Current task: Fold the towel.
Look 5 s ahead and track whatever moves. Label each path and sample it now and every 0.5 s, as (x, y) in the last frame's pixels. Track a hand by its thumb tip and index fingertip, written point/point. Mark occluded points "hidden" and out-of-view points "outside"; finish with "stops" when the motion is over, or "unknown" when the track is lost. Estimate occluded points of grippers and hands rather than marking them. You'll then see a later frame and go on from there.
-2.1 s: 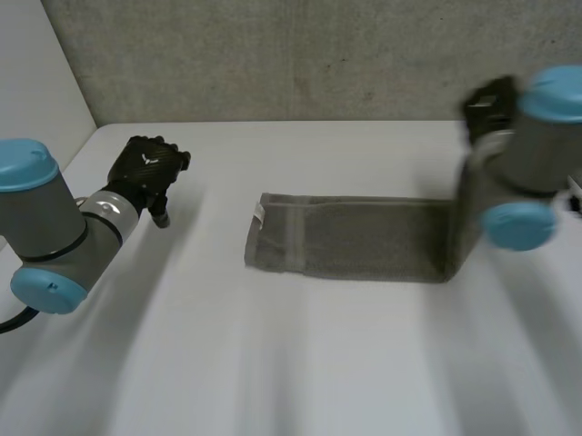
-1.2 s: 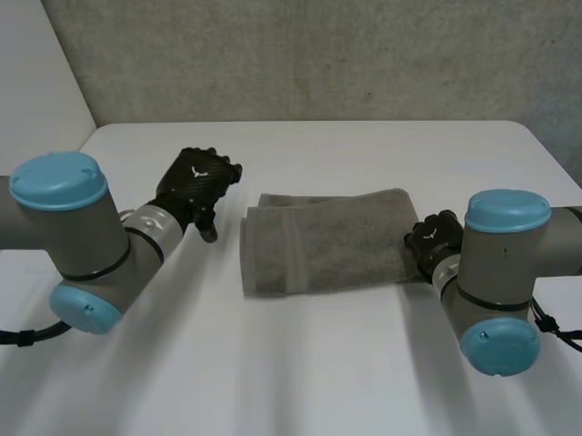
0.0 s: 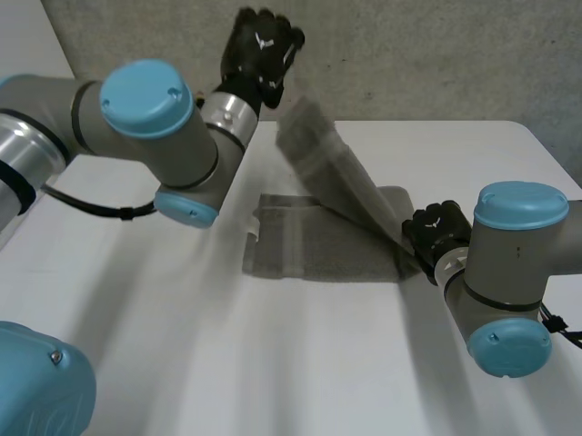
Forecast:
grey towel: (333, 218) (332, 232) stops
left robot hand: (272, 103)/(298, 44) (241, 247)/(270, 199) (297, 234)/(333, 184) (308, 233)/(342, 189) (316, 233)/(350, 194) (316, 235)/(349, 198) (303, 250)/(334, 218) (291, 265)/(315, 240) (249, 258)/(277, 209) (216, 243)/(244, 167) (224, 244)/(245, 151)
right robot hand: (422, 264)/(406, 233) (419, 261)/(403, 229) (419, 263)/(404, 233) (419, 265)/(403, 236) (418, 267)/(403, 239) (418, 268)/(401, 242) (417, 269)/(400, 243) (412, 271)/(396, 243) (429, 264)/(414, 232) (440, 255)/(421, 211) (439, 268)/(424, 227)

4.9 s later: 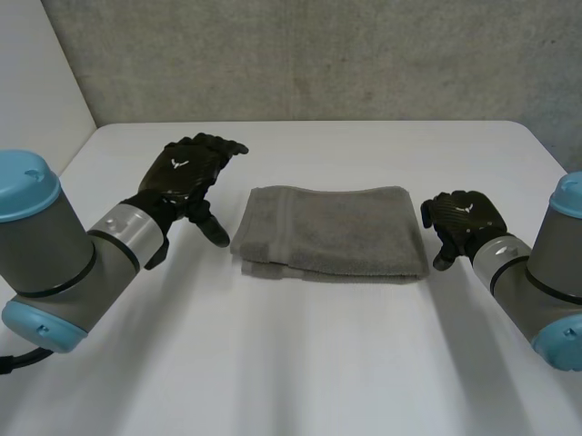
grey towel: (330, 233) (330, 233) (331, 233) (306, 228) (295, 229) (297, 232) (298, 231) (293, 230) (272, 233) stops
left robot hand: (224, 243)/(245, 150) (225, 251)/(246, 157) (226, 254)/(248, 161) (223, 224)/(242, 128) (224, 211)/(243, 117) (245, 209)/(266, 116) (274, 224)/(297, 161) (285, 245)/(305, 220) (236, 249)/(245, 224) (230, 259)/(241, 229) (246, 260)/(265, 204)
right robot hand: (441, 264)/(426, 223) (430, 283)/(416, 243) (429, 273)/(413, 243) (338, 239)/(321, 206) (284, 241)/(265, 207) (326, 243)/(309, 202) (373, 242)/(359, 197) (374, 247)/(361, 203) (319, 244)/(305, 200) (306, 252)/(293, 203) (301, 255)/(290, 203)

